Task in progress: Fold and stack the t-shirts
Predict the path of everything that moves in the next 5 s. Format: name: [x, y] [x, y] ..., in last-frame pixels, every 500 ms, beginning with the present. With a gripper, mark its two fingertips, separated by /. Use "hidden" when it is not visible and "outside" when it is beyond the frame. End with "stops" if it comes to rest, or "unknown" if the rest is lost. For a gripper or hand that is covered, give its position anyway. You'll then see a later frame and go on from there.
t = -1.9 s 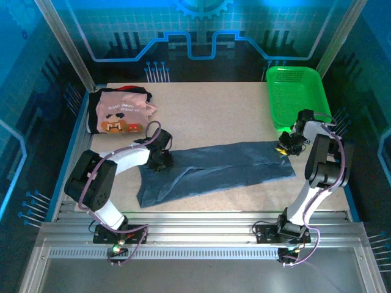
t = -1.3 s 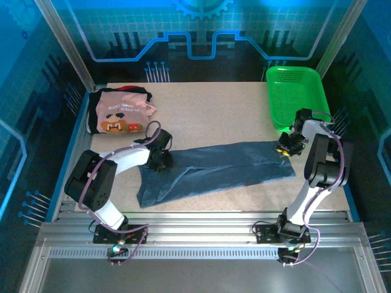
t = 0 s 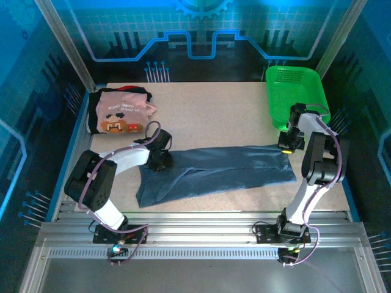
green plastic basket: [297, 98] [296, 98] [297, 101] [286, 108] stops
robot's left gripper: [161, 167]/[169, 165] [160, 167]/[169, 165] [158, 156]/[172, 152] [156, 172]/[169, 167] [163, 172]/[173, 169] [169, 175]/[171, 174] [171, 175]/[172, 174] [183, 187]/[189, 186] [173, 171]/[186, 167] [184, 182]/[185, 182] [166, 164]/[179, 158]
robot's right gripper: [285, 151]/[285, 151] [284, 153]/[290, 154] [271, 124]/[288, 126] [243, 153]/[259, 156] [243, 152]/[259, 155] [243, 151]/[259, 154] [244, 151]/[260, 154] [245, 151]/[261, 155] [245, 151]/[261, 156] [244, 148]/[260, 152] [259, 143]/[278, 148]

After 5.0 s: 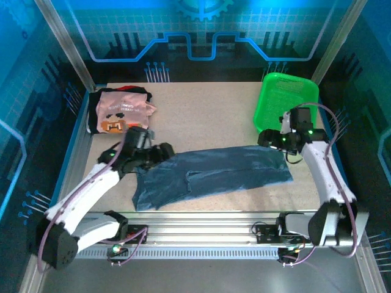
dark blue t-shirt: [208, 175] [208, 175] [215, 163] [217, 153] [210, 151] [200, 149] [193, 148] stops
robot's left gripper: [160, 160]/[173, 154] [149, 169]/[152, 167] [168, 156]/[169, 156] [185, 115]/[187, 114] [191, 100]/[193, 98] [188, 94]/[196, 83] [156, 75]/[168, 62] [156, 201]/[170, 195] [165, 205]/[175, 198] [167, 205]/[175, 199] [173, 202]/[173, 202]
robot's right gripper: [261, 141]/[280, 146] [264, 158]/[269, 158] [250, 171]/[253, 171] [232, 174]/[235, 174] [201, 171]/[204, 171] [179, 164]/[185, 167] [193, 163]/[211, 165] [217, 202]/[231, 203] [207, 203]/[220, 204] [209, 204]/[219, 205] [212, 202]/[214, 202]

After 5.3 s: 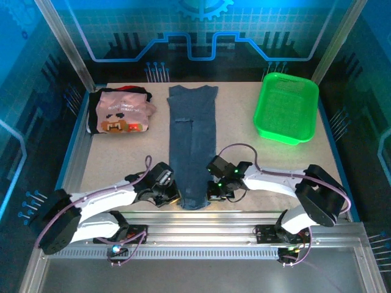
dark blue t-shirt: [192, 146] [192, 142] [192, 132] [192, 130] [192, 127] stops
robot's left gripper: [178, 198]/[178, 198] [179, 181]/[179, 181] [172, 158]/[172, 158] [171, 146]/[171, 146] [170, 138]/[170, 138] [174, 130]/[174, 130] [160, 99]/[167, 89] [153, 149]/[162, 138] [161, 160]/[169, 150] [168, 158]/[175, 151] [171, 159]/[171, 159]
robot's right gripper: [210, 199]/[211, 199] [209, 191]/[209, 191] [211, 167]/[211, 167] [212, 148]/[212, 148] [210, 138]/[210, 138] [209, 134]/[210, 134] [210, 92]/[221, 99] [207, 153]/[222, 157] [200, 159]/[214, 163] [201, 154]/[212, 158] [207, 158]/[208, 158]

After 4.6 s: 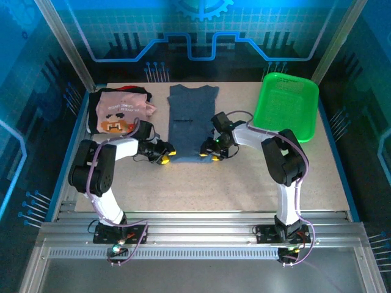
dark blue t-shirt: [191, 125] [191, 127] [188, 148] [189, 147] [191, 146] [191, 144] [188, 137] [182, 131] [180, 127] stops
robot's left gripper: [170, 159]/[175, 153] [171, 158]/[171, 158] [168, 177]/[168, 177] [165, 183]/[165, 183] [168, 156]/[168, 156] [169, 143]/[169, 143] [167, 131]/[168, 130] [163, 123]/[163, 122] [164, 113]/[164, 113] stops
robot's right gripper: [203, 155]/[211, 158] [208, 159]/[209, 160] [209, 176]/[209, 176] [208, 182]/[209, 182] [210, 153]/[210, 154] [207, 140]/[208, 141] [205, 129]/[207, 130] [204, 118]/[205, 120] [200, 114]/[206, 120] [194, 114]/[204, 118] [193, 116]/[205, 119]

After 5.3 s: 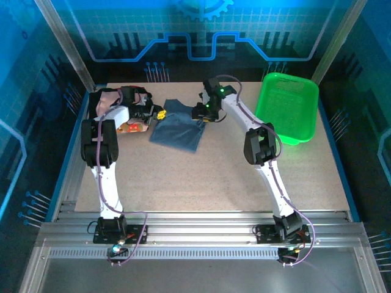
dark blue t-shirt: [178, 126] [174, 129] [172, 136] [172, 149] [172, 162] [172, 157] [172, 148] stops
robot's left gripper: [166, 113]/[166, 113] [159, 124]/[159, 124] [148, 154]/[148, 154] [145, 170]/[145, 170] [150, 158]/[150, 157] [151, 141]/[151, 141] [155, 134]/[158, 128] [128, 105]/[136, 88] [128, 151]/[144, 140] [137, 148]/[155, 140] [144, 142]/[162, 139]
robot's right gripper: [194, 119]/[201, 120] [193, 132]/[193, 132] [182, 168]/[182, 168] [181, 177]/[181, 177] [192, 162]/[192, 162] [192, 147]/[192, 147] [195, 135]/[201, 136] [201, 120]/[217, 123] [189, 172]/[206, 168] [192, 171]/[209, 167] [194, 173]/[211, 169]

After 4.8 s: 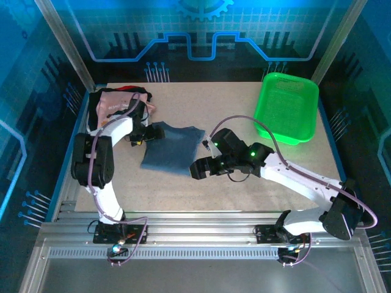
dark blue t-shirt: [172, 148] [173, 147] [173, 147] [165, 130] [156, 116] [145, 103] [136, 104] [127, 106] [122, 107] stops
robot's left gripper: [143, 143]/[161, 138] [150, 139]/[165, 137] [163, 138]/[163, 138] [159, 112]/[160, 112] [155, 88]/[156, 88] [138, 80]/[139, 80] [122, 82]/[123, 82] [107, 96]/[107, 95] [95, 101]/[105, 86] [92, 81]/[111, 69] [109, 151]/[130, 145]
robot's right gripper: [193, 172]/[210, 168] [196, 174]/[213, 170] [202, 170]/[219, 166] [208, 172]/[225, 167] [211, 171]/[228, 166] [213, 170]/[230, 166] [211, 169]/[229, 166] [204, 160]/[223, 158] [195, 159]/[214, 155] [244, 155]/[266, 153] [267, 164]/[291, 167]

